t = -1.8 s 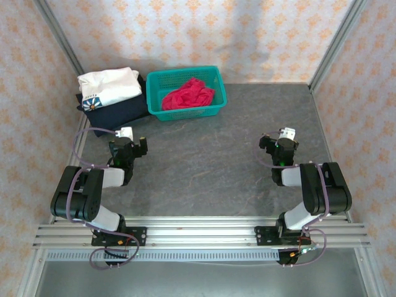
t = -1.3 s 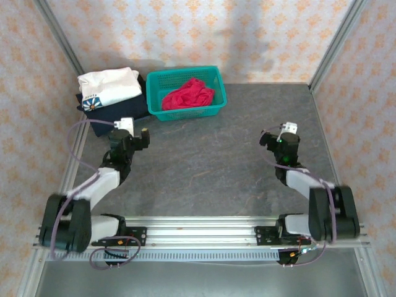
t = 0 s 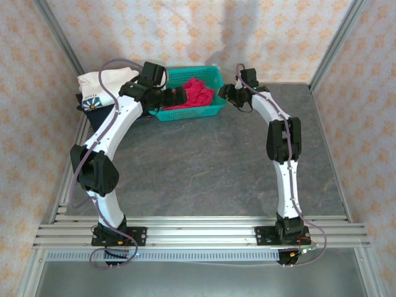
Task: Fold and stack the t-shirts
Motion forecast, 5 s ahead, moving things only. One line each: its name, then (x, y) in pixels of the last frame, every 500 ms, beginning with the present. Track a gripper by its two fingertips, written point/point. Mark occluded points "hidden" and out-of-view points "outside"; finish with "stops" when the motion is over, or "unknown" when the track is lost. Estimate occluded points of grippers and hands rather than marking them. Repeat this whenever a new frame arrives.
teal plastic basket: (186, 92) (191, 109) (195, 125) (204, 124) (258, 112) (303, 109) (306, 100) stops
red t-shirt: (189, 97) (194, 114) (198, 131) (201, 128) (199, 99) (185, 123) (199, 127) (212, 131) (199, 149) stops
robot's left gripper: (161, 103)/(183, 98) (171, 105)/(193, 102) (189, 128)/(209, 132) (206, 134)/(207, 134) (185, 75)/(185, 74) (185, 106)/(186, 106) (195, 110)/(196, 110) (202, 114)/(208, 112) (155, 139)/(172, 130) (173, 157)/(186, 152) (186, 150)/(187, 150)
robot's right gripper: (219, 95)/(227, 100) (226, 112)/(227, 113) (232, 137)/(233, 138) (235, 139)/(236, 140) (275, 137)/(276, 139) (300, 139)/(299, 141) (300, 127)/(300, 130) (282, 115)/(285, 132) (227, 152)/(241, 159) (213, 155)/(225, 159) (211, 150)/(218, 152)

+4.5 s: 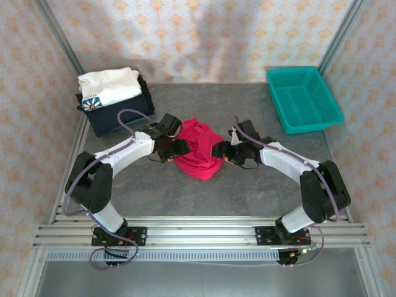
red t-shirt: (199, 149) (200, 148) (216, 122) (226, 141) (223, 152) (218, 157) (215, 157) (213, 136) (206, 123) (204, 124) (219, 111)
robot's left gripper: (173, 157)/(186, 152) (186, 150)/(187, 150) (197, 106)/(197, 106) (197, 109)/(197, 109) (157, 141)/(178, 131) (157, 164)/(173, 158) (172, 159)/(174, 158) (170, 112)/(170, 112) (138, 90)/(138, 90) (137, 92)/(137, 92) (183, 61)/(183, 61)
robot's right gripper: (213, 154)/(225, 159) (211, 150)/(217, 152) (230, 112)/(230, 112) (247, 89)/(258, 94) (245, 140)/(257, 146) (243, 181)/(255, 187) (248, 188)/(252, 189) (266, 133)/(266, 133) (299, 115)/(299, 115) (281, 122)/(281, 122) (283, 97)/(283, 97)

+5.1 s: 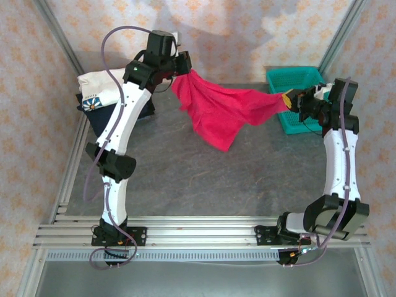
red t-shirt: (223, 108) (214, 133) (205, 146) (207, 146) (207, 146) (206, 147) (200, 149) (196, 150) stops
robot's left gripper: (187, 61)/(187, 61) (174, 95)/(174, 95) (184, 107)/(201, 107) (176, 145)/(192, 139) (192, 165)/(201, 160) (190, 159)/(190, 159) (173, 155)/(173, 155) (165, 160)/(165, 160) (164, 161)/(164, 161) (164, 162)/(164, 162) (160, 160)/(160, 160)
robot's right gripper: (284, 96)/(284, 96) (256, 148)/(256, 148) (244, 155)/(247, 166) (249, 134)/(260, 146) (244, 131)/(256, 141) (235, 134)/(247, 143) (220, 136)/(229, 141) (220, 143)/(228, 146) (219, 153)/(228, 155) (222, 154)/(228, 155) (231, 148)/(231, 148)

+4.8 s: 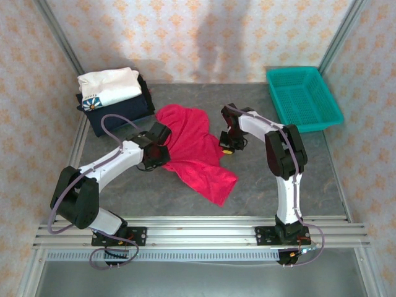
red t-shirt: (194, 152) (199, 152) (210, 145) (213, 146) (214, 146) (214, 146) (211, 133) (207, 131) (202, 116) (202, 95) (212, 80)
robot's left gripper: (161, 162)/(161, 162) (159, 150)/(159, 150) (162, 125)/(162, 125) (150, 137)/(166, 136) (176, 181)/(187, 178) (182, 183)/(183, 183) (163, 122)/(163, 122) (148, 110)/(148, 110) (138, 73)/(138, 73) (115, 41)/(115, 41) (141, 27)/(141, 27)
robot's right gripper: (227, 152)/(227, 152) (248, 147)/(248, 147) (275, 152)/(275, 152) (281, 157)/(281, 157) (279, 159)/(279, 159) (278, 159)/(278, 159) (283, 133)/(283, 133) (288, 124)/(288, 124) (297, 94)/(297, 94) (311, 60)/(311, 60) (307, 51)/(307, 51)

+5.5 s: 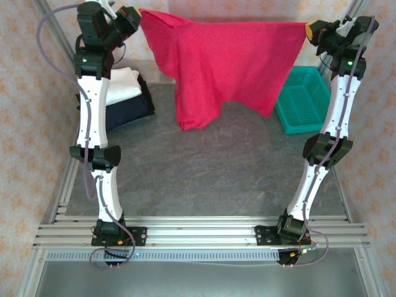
red t-shirt: (223, 65) (214, 103) (207, 137) (207, 142) (207, 142) (207, 142) (207, 142) (208, 146) (209, 147) (211, 142) (211, 137)
robot's left gripper: (135, 11)/(135, 11) (152, 87)/(152, 87) (121, 184)/(139, 170) (130, 175)/(149, 162) (139, 192)/(153, 183) (143, 192)/(156, 184) (145, 193)/(149, 190) (146, 192)/(146, 192) (149, 193)/(149, 193) (157, 153)/(157, 153) (159, 136)/(159, 136)
robot's right gripper: (307, 26)/(307, 26) (292, 96)/(292, 96) (278, 160)/(284, 175) (272, 153)/(279, 167) (259, 188)/(267, 199) (254, 198)/(262, 207) (252, 200)/(257, 205) (264, 192)/(264, 192) (276, 195)/(276, 195) (277, 186)/(277, 186) (276, 174)/(276, 174)

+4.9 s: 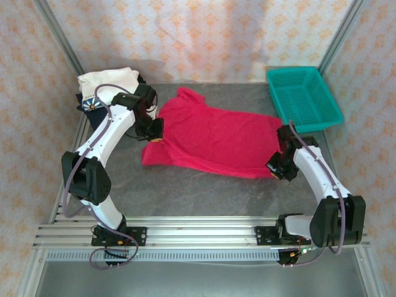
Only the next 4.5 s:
red t-shirt: (211, 137) (212, 136) (212, 136) (212, 135) (212, 135) (212, 135) (211, 136) (209, 146) (209, 149) (209, 149)
robot's left gripper: (160, 139)/(160, 139) (161, 128)/(161, 128) (165, 123)/(165, 123) (171, 115)/(175, 115) (150, 122)/(171, 119) (147, 152)/(161, 146) (152, 145)/(152, 145) (142, 168)/(146, 167) (148, 147)/(161, 140) (165, 146)/(175, 141)
robot's right gripper: (276, 175)/(276, 175) (278, 170)/(278, 170) (276, 166)/(276, 166) (274, 160)/(276, 161) (273, 145)/(286, 155) (268, 174)/(279, 183) (275, 171)/(276, 172) (276, 182)/(278, 184) (269, 172)/(275, 179) (258, 166)/(263, 171)

